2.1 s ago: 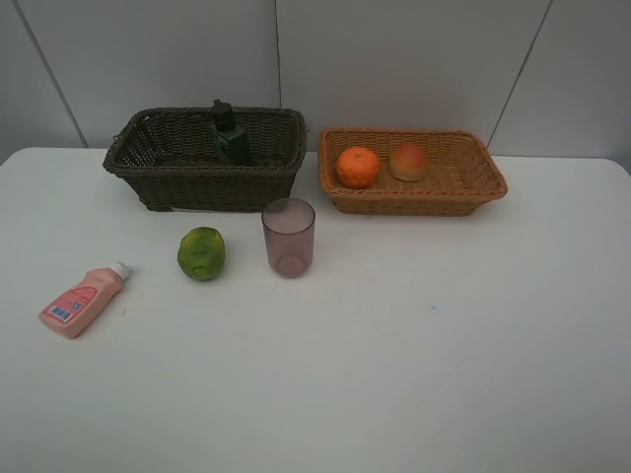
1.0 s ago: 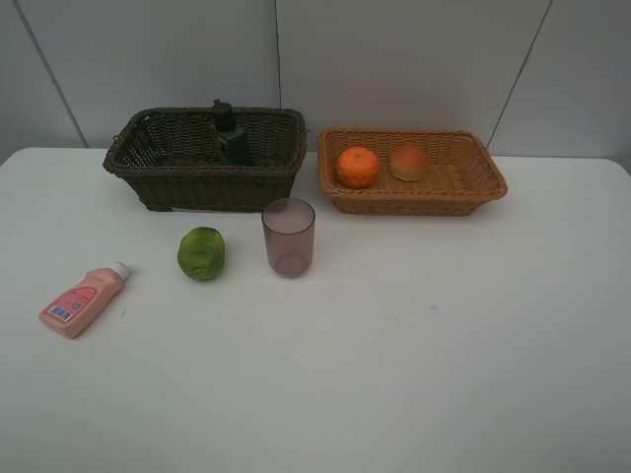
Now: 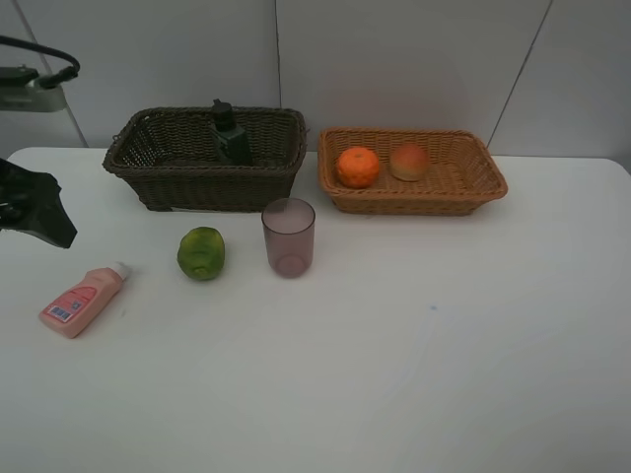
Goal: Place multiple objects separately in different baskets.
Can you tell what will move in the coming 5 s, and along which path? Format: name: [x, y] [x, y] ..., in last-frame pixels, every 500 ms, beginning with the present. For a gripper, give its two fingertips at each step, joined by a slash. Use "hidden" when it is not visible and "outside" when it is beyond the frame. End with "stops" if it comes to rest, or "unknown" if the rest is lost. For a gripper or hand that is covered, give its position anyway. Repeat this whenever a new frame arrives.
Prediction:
pink bottle with white cap: [83, 301] [83, 301] [83, 301] [83, 301] [83, 301] [83, 301] [86, 303] [85, 298] [83, 254] [88, 150] [113, 79]
black robot gripper: [20, 225]/[69, 245] [34, 245]/[83, 265] [48, 266]/[97, 285] [59, 285]/[109, 305] [61, 298]/[114, 320] [64, 302]/[113, 322] [71, 304]/[107, 319] [70, 299]/[107, 314] [66, 255]/[108, 265] [70, 154]/[114, 161] [100, 86]/[136, 92]

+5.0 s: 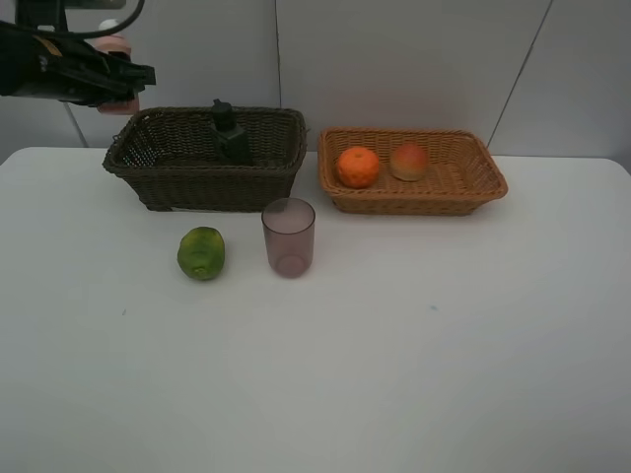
pink bottle with white cap: [115, 73] [148, 108] [162, 129] [179, 158] [194, 162] stops
black robot gripper: [103, 81]/[138, 87] [134, 122]/[170, 127] [146, 145]/[181, 149] [137, 143]/[186, 146] [157, 117]/[202, 124] [203, 141]/[245, 158] [252, 193]/[288, 218] [285, 224]/[312, 252] [288, 238]/[304, 270] [289, 251]/[297, 290] [289, 254]/[298, 291]

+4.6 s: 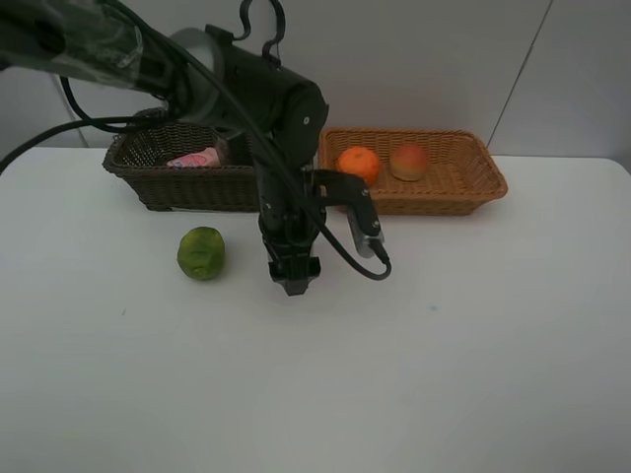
translucent purple cup: [289, 237] [289, 237] [288, 235] [285, 208] [268, 134] [253, 96] [256, 128] [260, 155] [263, 160] stops
black robot gripper: [290, 252]/[296, 294] [288, 255]/[299, 290] [285, 253]/[304, 283] [276, 224]/[313, 245] [258, 142]/[295, 152] [242, 98]/[279, 107] [242, 129]/[281, 136] [239, 150]/[285, 158] [230, 144]/[289, 152] [215, 145]/[275, 149] [173, 181]/[236, 190]

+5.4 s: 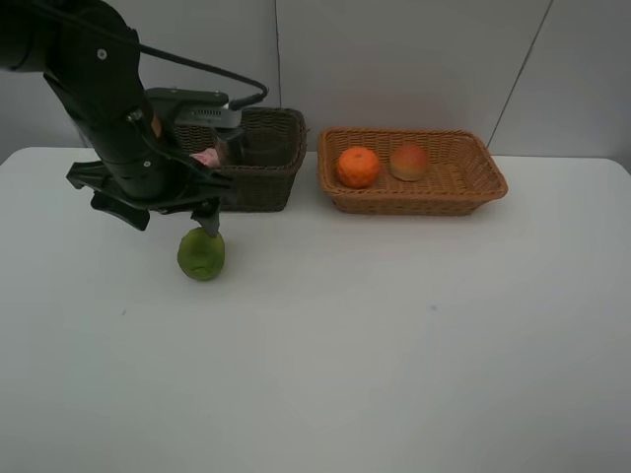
green fruit: [201, 253] [201, 253] [201, 253] [201, 253] [201, 253] [201, 253] [201, 253] [202, 253] [205, 250] [209, 230] [283, 165]
black robot gripper: [142, 230]/[212, 236] [147, 228]/[218, 228] [155, 232]/[224, 228] [162, 247]/[228, 241] [170, 262]/[234, 254] [174, 272]/[232, 265] [177, 276]/[229, 271] [180, 275]/[227, 271] [184, 273]/[230, 268] [187, 250]/[235, 249] [261, 188]/[306, 192]

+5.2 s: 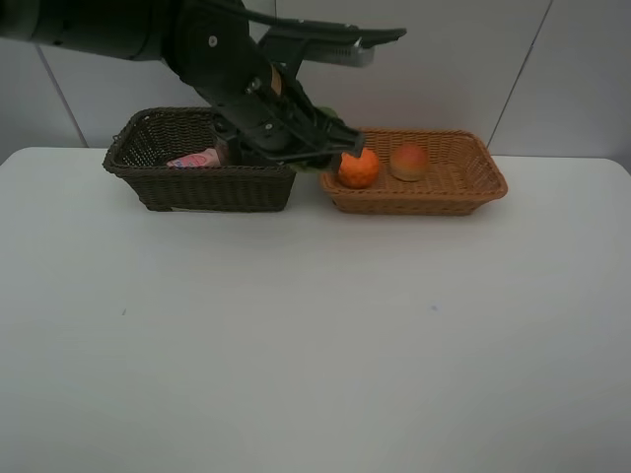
green fruit: [314, 140] [390, 106] [396, 129] [390, 143] [388, 146] [397, 173] [381, 179] stops
black robot gripper: [292, 164]/[335, 169] [371, 139]/[407, 145] [379, 158]/[416, 164] [375, 167]/[409, 172] [373, 169]/[411, 174] [373, 169]/[413, 169] [288, 111]/[344, 123] [89, 71]/[161, 79] outside outside outside

